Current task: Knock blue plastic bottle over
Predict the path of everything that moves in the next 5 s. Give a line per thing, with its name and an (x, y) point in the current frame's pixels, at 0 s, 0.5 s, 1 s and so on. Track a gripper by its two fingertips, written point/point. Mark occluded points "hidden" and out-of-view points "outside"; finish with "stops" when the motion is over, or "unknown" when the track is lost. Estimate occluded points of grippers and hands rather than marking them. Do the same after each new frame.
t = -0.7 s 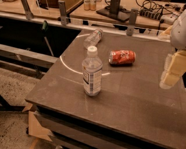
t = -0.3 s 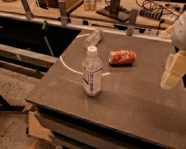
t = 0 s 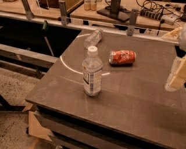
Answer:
clear plastic bottle with blue and white label: (92, 73) (92, 73) (92, 73) (92, 73) (92, 73) (92, 73) (92, 73) (91, 70) (90, 60) (86, 57) (92, 61)
robot gripper with yellow fingers: (169, 89)/(163, 38) (158, 96)/(151, 46) (151, 97)/(143, 47) (138, 96)/(134, 50) (124, 96)/(122, 52) (110, 95)/(107, 55) (96, 90)/(96, 60) (86, 82)/(88, 60) (85, 72)/(85, 52) (84, 71)/(83, 50) (92, 74)/(91, 54)

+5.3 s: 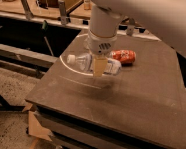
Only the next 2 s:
clear plastic bottle with blue and white label: (96, 64) (99, 68) (102, 71) (102, 75) (102, 77)
robot gripper with yellow fingers: (97, 77)/(97, 57) (100, 79)/(99, 61) (102, 82)/(101, 65) (103, 84)/(102, 62) (105, 83)/(103, 60)

